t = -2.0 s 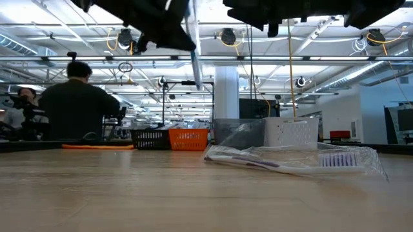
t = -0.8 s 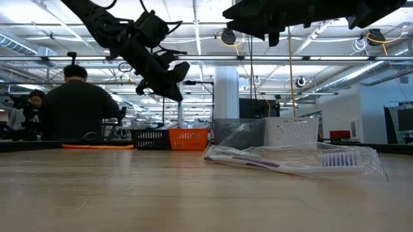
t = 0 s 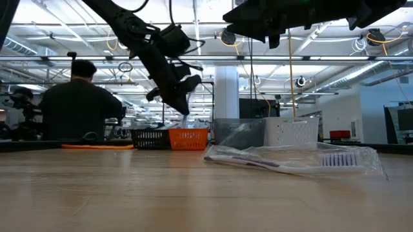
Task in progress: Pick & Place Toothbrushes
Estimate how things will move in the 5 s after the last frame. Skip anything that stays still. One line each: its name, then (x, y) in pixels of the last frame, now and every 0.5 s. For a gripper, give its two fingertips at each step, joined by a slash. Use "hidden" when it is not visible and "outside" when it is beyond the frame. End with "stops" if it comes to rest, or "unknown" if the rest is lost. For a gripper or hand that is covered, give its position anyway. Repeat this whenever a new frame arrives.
blue wrapped toothbrush: (185, 117) (185, 120) (185, 123) (185, 127) (185, 131) stops
robot's left gripper: (188, 113)/(188, 113) (189, 118)/(189, 118) (183, 118)/(189, 117) (182, 118)/(190, 117) (189, 116)/(195, 115) (190, 109)/(196, 107) (186, 110)/(191, 107) (183, 102)/(187, 99) (186, 92)/(191, 87) (187, 91)/(192, 87) (196, 84)/(201, 79)
robot's right gripper: (224, 20)/(228, 29) (224, 24)/(228, 33) (224, 24)/(228, 33) (224, 28)/(228, 37) (242, 51)/(240, 64) (316, 33)/(298, 58) outside/(400, 71) outside outside outside outside

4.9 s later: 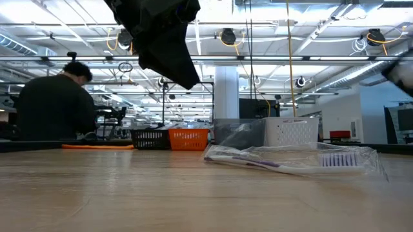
teal wrapped toothbrush: (407, 75) (373, 23) (332, 13) (298, 6) (281, 6) (275, 12) (268, 23) (240, 40) (206, 66) (194, 85) (192, 94)
robot's left gripper: (192, 87)/(197, 83) (220, 60)/(227, 51) (245, 19)/(253, 5) outside outside outside outside (240, 13)/(240, 12) (210, 56)/(211, 56) (197, 75)/(197, 75) (193, 88)/(193, 88)
robot's right gripper: outside (331, 2)/(331, 2) outside outside outside outside outside outside outside/(265, 4) (261, 16)/(267, 25) (260, 19)/(266, 27)

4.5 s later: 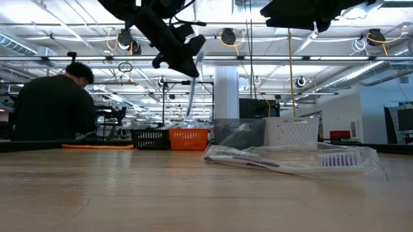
teal wrapped toothbrush: (194, 85) (192, 94) (190, 103) (190, 112) (195, 122) (198, 128) stops
robot's left gripper: (197, 75)/(197, 75) (193, 88)/(193, 88) (189, 100)/(189, 100) (191, 107)/(192, 107) (187, 108)/(193, 107) (187, 110)/(196, 107) (152, 123)/(155, 119) (79, 113)/(62, 105) outside outside outside
robot's right gripper: (261, 16)/(267, 25) (260, 19)/(266, 27) (260, 20)/(266, 28) (261, 25)/(267, 33) (261, 25)/(267, 34) (261, 27)/(267, 35) stops

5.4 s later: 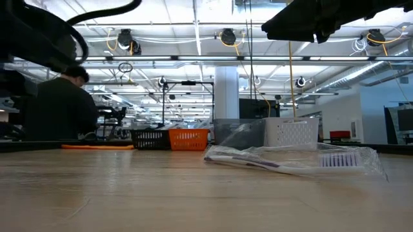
pale orange wrapped toothbrush: hidden (45, 92) (124, 62) (186, 51) (209, 42) (212, 40) (215, 40) (218, 39) (227, 45) (253, 55) (278, 64)
robot's left gripper: outside (89, 90)/(89, 90) (171, 34)/(172, 33) (214, 22)/(214, 22) (230, 10)/(231, 9) (234, 4)/(234, 3) (236, 5)/(236, 4) (236, 5)/(237, 3) (231, 16)/(234, 12) (205, 18)/(209, 9) (203, 24)/(207, 15)
robot's right gripper: (262, 30)/(268, 38) (262, 31)/(268, 38) (258, 19)/(262, 30) (254, 9)/(258, 21) (245, 1)/(248, 17) outside/(238, 0) outside outside outside (263, 12)/(264, 12) (286, 29)/(287, 29)

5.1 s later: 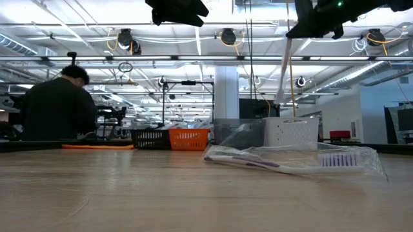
pale orange wrapped toothbrush: (285, 66) (284, 88) (279, 105) (274, 116) (273, 119) hidden hidden hidden hidden hidden hidden
robot's left gripper: (203, 24)/(207, 15) (203, 26)/(208, 17) (205, 31)/(210, 22) (205, 31)/(210, 22) (205, 31)/(210, 22) (185, 48)/(189, 40) (134, 49)/(131, 35) (31, 33)/outside outside outside outside
robot's right gripper: (288, 35)/(289, 36) (287, 59)/(287, 60) (279, 83)/(279, 84) (275, 92)/(277, 94) (277, 96)/(286, 99) (268, 81)/(276, 87) (260, 66)/(265, 75) (262, 51)/(262, 64) (264, 44)/(265, 59) (267, 40)/(268, 56) (267, 41)/(268, 56)

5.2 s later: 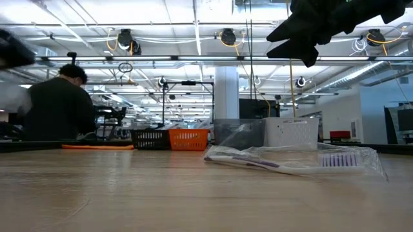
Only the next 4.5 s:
green wrapped toothbrush: (8, 97) (30, 32) (53, 64) (140, 58) (222, 28) (248, 23) (243, 25) (240, 28) stops
orange and white wrapped toothbrush: hidden (35, 48) (66, 129) (77, 175) stops
robot's left gripper: outside (51, 26)/(47, 22) (74, 35)/(70, 30) (164, 13)/(164, 13) outside outside outside outside stops
robot's right gripper: (267, 41)/(268, 56) (269, 49)/(269, 63) (269, 44)/(268, 59) (272, 38)/(269, 55) (276, 21)/(270, 40) (268, 13)/(262, 31) (248, 14)/(245, 30) (237, 2)/(234, 20) outside/(233, 15) (235, 6)/(235, 8)

